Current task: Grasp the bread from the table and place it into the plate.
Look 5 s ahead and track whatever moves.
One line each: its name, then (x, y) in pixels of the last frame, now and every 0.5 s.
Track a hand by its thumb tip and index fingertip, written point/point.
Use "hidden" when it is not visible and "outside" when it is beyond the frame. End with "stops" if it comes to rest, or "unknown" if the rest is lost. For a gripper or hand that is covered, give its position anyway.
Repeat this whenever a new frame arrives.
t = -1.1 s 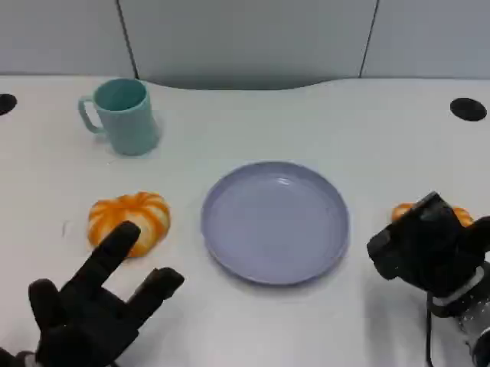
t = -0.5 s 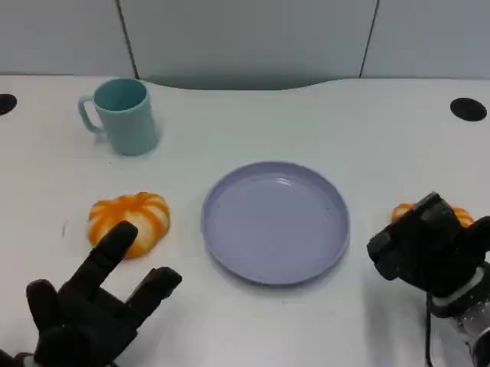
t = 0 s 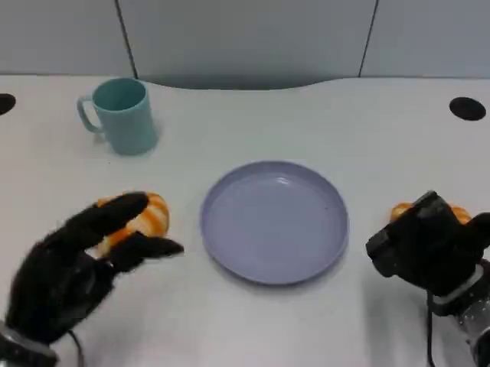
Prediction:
round orange bread bun: (129, 225) (129, 225) (134, 223) (184, 141) (259, 103) (332, 130) (406, 158) stops
left black robot hand: (179, 248)/(143, 200) (113, 227)/(124, 161) (129, 245)/(130, 195) (178, 179)/(180, 121) (202, 158)/(204, 94) (197, 195)/(191, 140) (192, 232)/(178, 186) (180, 256)/(157, 211) (167, 281)/(136, 236) (161, 284)/(128, 239) (164, 273)/(133, 228)
right black robot hand: (377, 248)/(431, 197) (374, 253)/(429, 200) (373, 257)/(428, 204) (367, 256)/(422, 199) (362, 253)/(416, 194) (358, 253)/(413, 192) (354, 252)/(410, 190) (354, 260)/(408, 198) (354, 267)/(407, 206) (353, 267)/(405, 207) (351, 261)/(403, 201)

